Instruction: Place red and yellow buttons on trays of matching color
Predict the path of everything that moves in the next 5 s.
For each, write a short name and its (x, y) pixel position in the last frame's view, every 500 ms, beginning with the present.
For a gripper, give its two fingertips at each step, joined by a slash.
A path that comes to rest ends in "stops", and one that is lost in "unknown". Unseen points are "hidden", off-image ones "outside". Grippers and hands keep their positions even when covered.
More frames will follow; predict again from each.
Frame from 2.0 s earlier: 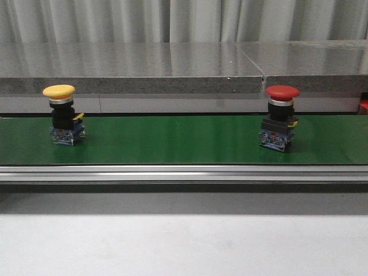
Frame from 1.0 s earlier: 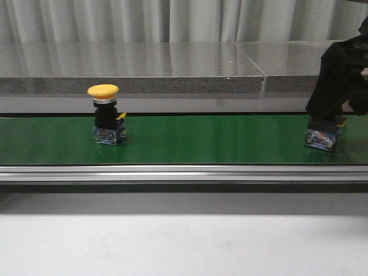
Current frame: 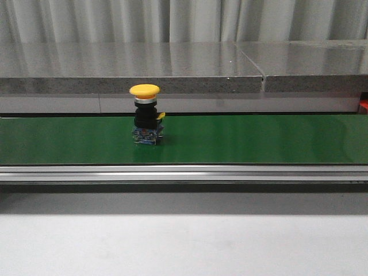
yellow push button: (147, 114) (167, 114) (191, 114) (213, 114) (233, 114) (253, 114) (275, 114) (298, 114) (321, 113) (339, 114) hidden
black robot gripper: outside outside outside outside outside outside outside outside (321, 99)/(359, 93) (325, 104)/(359, 95) (364, 66)/(367, 63)

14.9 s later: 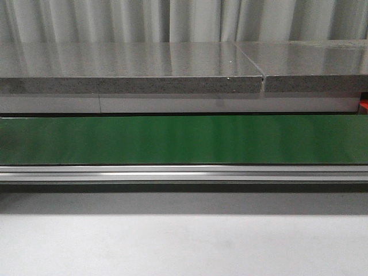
red push button: hidden hidden hidden (16, 118) (35, 118) (57, 118) (79, 117) (99, 117) (119, 117) (140, 117) (160, 117)

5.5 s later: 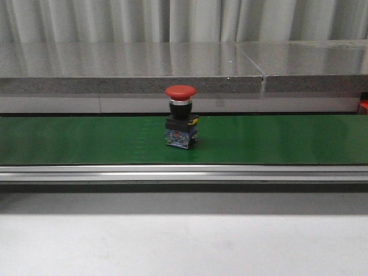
red push button: (181, 117) (204, 117) (225, 117) (247, 117) (267, 117) (288, 116) (311, 116) (333, 116) (355, 116) hidden hidden
yellow push button: hidden hidden hidden hidden (26, 118) (45, 118) (66, 118) (87, 118) (109, 118) (130, 117) (151, 117)

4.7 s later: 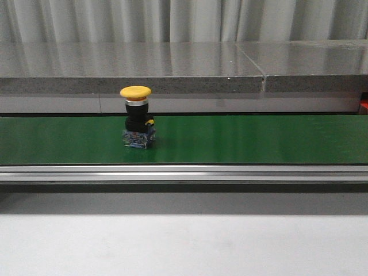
yellow push button: (138, 117) (160, 117) (181, 117) (204, 117) (227, 117) (246, 117) (265, 116) (288, 116) (312, 116) (338, 116) (355, 116)
black robot gripper: outside outside outside outside outside outside outside outside outside (361, 92)/(367, 89) (344, 104)/(367, 99)

